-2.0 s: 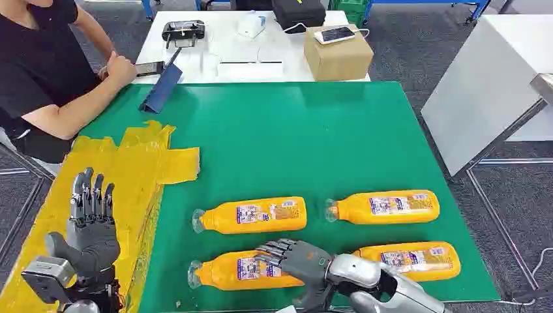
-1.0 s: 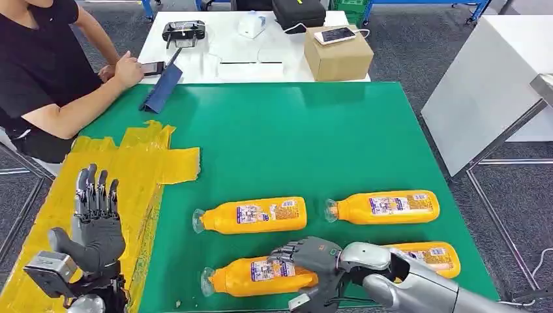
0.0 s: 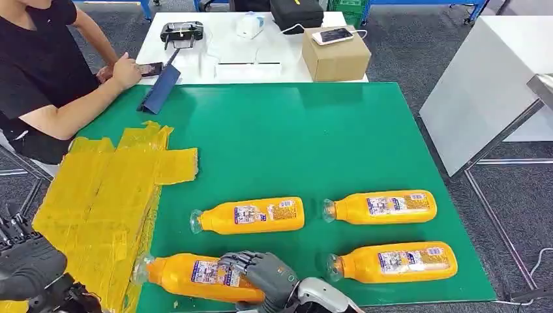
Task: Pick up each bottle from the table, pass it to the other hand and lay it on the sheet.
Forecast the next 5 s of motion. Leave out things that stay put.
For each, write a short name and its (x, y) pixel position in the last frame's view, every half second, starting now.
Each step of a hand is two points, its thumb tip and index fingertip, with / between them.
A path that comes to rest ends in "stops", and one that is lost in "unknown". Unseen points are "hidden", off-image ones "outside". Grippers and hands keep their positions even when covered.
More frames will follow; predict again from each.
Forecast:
orange detergent bottle: (203, 278) (187, 260) (198, 213) (196, 195) (160, 220) (149, 233) (145, 235) (127, 222) (106, 205) (103, 219) (105, 223)
left robot hand: (0, 281)/(0, 221) (0, 293)/(3, 238) (14, 269)/(24, 202) (83, 251)/(77, 190) (120, 238)/(105, 183) (124, 235)/(109, 182) (150, 241)/(134, 195) (144, 229)/(122, 189) (130, 213)/(101, 178) (136, 227)/(118, 189) (140, 232)/(129, 192)
right robot hand: (237, 307)/(218, 263) (222, 296)/(209, 246) (227, 261)/(228, 205) (224, 243)/(226, 186) (197, 262)/(188, 208) (185, 273)/(174, 220) (183, 275)/(169, 223) (214, 243)/(201, 191) (252, 203)/(242, 151) (263, 184)/(254, 141) (259, 197)/(247, 148)

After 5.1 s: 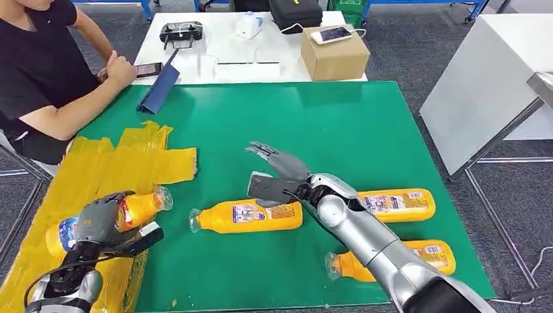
orange detergent bottle: (105, 222) (103, 224) (103, 224) (103, 224) (103, 224) (101, 225) (60, 237) (3, 214) (44, 130) (99, 73) (99, 73)
orange detergent bottle: (248, 215) (245, 215) (245, 215) (245, 215) (245, 215) (245, 208) (237, 187) (218, 171) (182, 184) (143, 204) (130, 218)
left robot hand: (141, 232)/(130, 192) (138, 232)/(128, 185) (119, 227)/(116, 181) (107, 203)/(105, 158) (87, 190)/(96, 140) (57, 193)/(83, 142) (41, 214)/(75, 165) (80, 228)/(88, 176) (121, 232)/(112, 179) (146, 239)/(132, 185) (155, 239)/(138, 180)
right robot hand: (257, 201)/(245, 150) (262, 208)/(249, 158) (262, 222)/(247, 176) (255, 234)/(240, 191) (251, 233)/(239, 197) (248, 228)/(242, 193) (239, 213)/(241, 171) (222, 202)/(229, 153) (196, 215)/(196, 165) (170, 235)/(159, 185) (162, 247)/(147, 197)
human hand on the left: (114, 52)/(134, 67) (119, 55)/(134, 71) (110, 55)/(131, 69) (115, 54)/(133, 69) (118, 54)/(133, 68) (95, 106)/(106, 123) (62, 183)/(66, 208) outside outside (102, 83)/(112, 95) (81, 53)/(93, 64)

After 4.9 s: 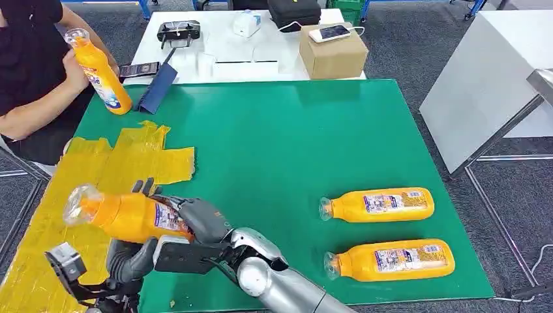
orange detergent bottle: (134, 217) (117, 221) (113, 224) (113, 226) (115, 226) (120, 225) (124, 224) (127, 220) (137, 212) (151, 205) (164, 199)
left robot hand: (154, 240)/(139, 182) (161, 238)/(132, 176) (161, 236)/(134, 181) (162, 236)/(136, 182) (163, 236)/(137, 181) (166, 237)/(138, 179) (161, 231)/(130, 177) (156, 225)/(122, 174) (158, 216)/(117, 170) (163, 216)/(127, 175) (169, 216)/(137, 180)
right robot hand: (164, 246)/(150, 197) (156, 251)/(134, 199) (154, 252)/(129, 202) (154, 253)/(128, 203) (157, 257)/(130, 202) (161, 265)/(133, 196) (160, 269)/(130, 196) (160, 270)/(140, 196) (159, 270)/(154, 199) (165, 265)/(153, 196) (170, 261)/(152, 194)
human hand on the left: (73, 52)/(85, 62) (115, 58)/(128, 71) (116, 58)/(128, 71) (116, 57)/(128, 71) (118, 58)/(130, 71) (116, 57)/(129, 71) (115, 57)/(128, 71) (115, 57)/(128, 71) (116, 58)/(128, 72) (117, 62)/(130, 75) (118, 65)/(131, 78)

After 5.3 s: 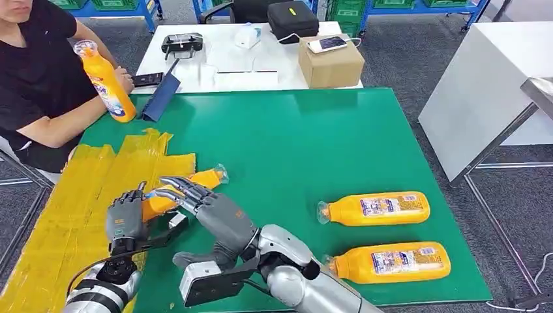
orange detergent bottle: (106, 83) (103, 84) (99, 85) (96, 86) (94, 82) (94, 80) (96, 78) (97, 77) stops
orange detergent bottle: (173, 195) (166, 196) (159, 197) (152, 199) (133, 189) (123, 179) (114, 168) (105, 155) (96, 134) (87, 112) (82, 99)
left robot hand: (173, 216)/(143, 182) (166, 216)/(135, 181) (160, 217)/(127, 180) (154, 217)/(118, 178) (124, 218)/(94, 180) (89, 236)/(80, 190) (52, 258)/(69, 202) (29, 274)/(61, 211) (61, 271)/(67, 209) (94, 267)/(73, 206) (115, 262)/(79, 202)
right robot hand: (174, 259)/(151, 192) (175, 262)/(154, 196) (176, 266)/(157, 199) (177, 270)/(160, 203) (182, 272)/(165, 206) (216, 278)/(206, 208) (257, 284)/(255, 209) (299, 291)/(302, 214) (340, 299)/(341, 235) (381, 307)/(379, 256) (415, 307)/(413, 261)
human hand on the left: (119, 67)/(132, 80) (116, 69)/(129, 81) (113, 70)/(126, 82) (111, 71)/(124, 83) (109, 66)/(122, 79) (97, 90)/(113, 97) (83, 121)/(101, 121) (73, 141)/(92, 137) (78, 120)/(95, 120) (83, 99)/(98, 103) (91, 82)/(104, 90)

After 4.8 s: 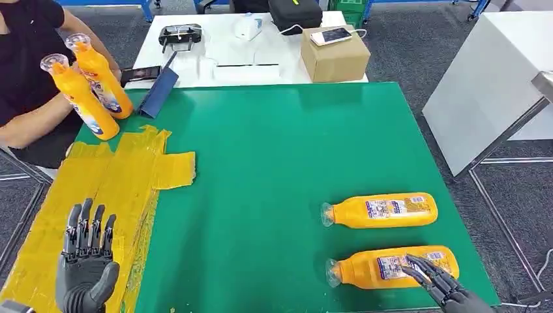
orange detergent bottle: (395, 267) (395, 267) (395, 267) (395, 267) (395, 267) (395, 267) (394, 266) (386, 255) (370, 240) (338, 226) (302, 176)
left robot hand: (113, 265)/(76, 205) (119, 258)/(85, 197) (125, 251)/(93, 190) (128, 246)/(99, 185) (128, 244)/(99, 184) (128, 242)/(99, 182) (133, 237)/(107, 178) (139, 231)/(115, 174) (139, 228)/(116, 172) (135, 232)/(116, 178) (147, 237)/(137, 181)
right robot hand: (406, 312)/(402, 268) (429, 300)/(429, 249) (453, 288)/(456, 231) (463, 285)/(465, 224) (453, 296)/(448, 236) (440, 295)/(434, 237) (419, 287)/(415, 234) (405, 277)/(399, 229) (388, 269)/(383, 228) (350, 265)/(354, 218) (302, 225)/(322, 179)
human hand on the left: (86, 86)/(99, 93) (98, 76)/(112, 86) (110, 65)/(125, 78) (117, 59)/(132, 73) (117, 59)/(132, 73) (120, 58)/(134, 71) (126, 59)/(138, 71) (125, 62)/(137, 73) (121, 63)/(132, 75) stops

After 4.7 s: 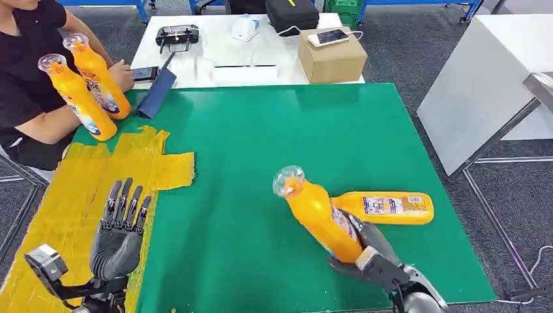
orange detergent bottle: (322, 217) (288, 149) (199, 183) (140, 211) (128, 225) (125, 228) (129, 219) (127, 223) (127, 227) (132, 223) (133, 220)
left robot hand: (134, 235)/(118, 182) (156, 239)/(150, 180) (157, 237)/(145, 180) (157, 238)/(141, 181) (156, 241)/(142, 186) (154, 239)/(141, 192) (149, 235)/(127, 194) (146, 239)/(124, 201) (148, 244)/(138, 201) (149, 246)/(137, 197) (136, 237)/(111, 185)
right robot hand: (329, 261)/(340, 212) (284, 201)/(309, 156) (219, 230)/(224, 178) (177, 252)/(169, 198) (173, 262)/(161, 210) (185, 263)/(174, 208) (217, 255)/(214, 196) (258, 239)/(260, 179) (298, 219)/(287, 167) (316, 223)/(315, 168) (363, 225)/(363, 172)

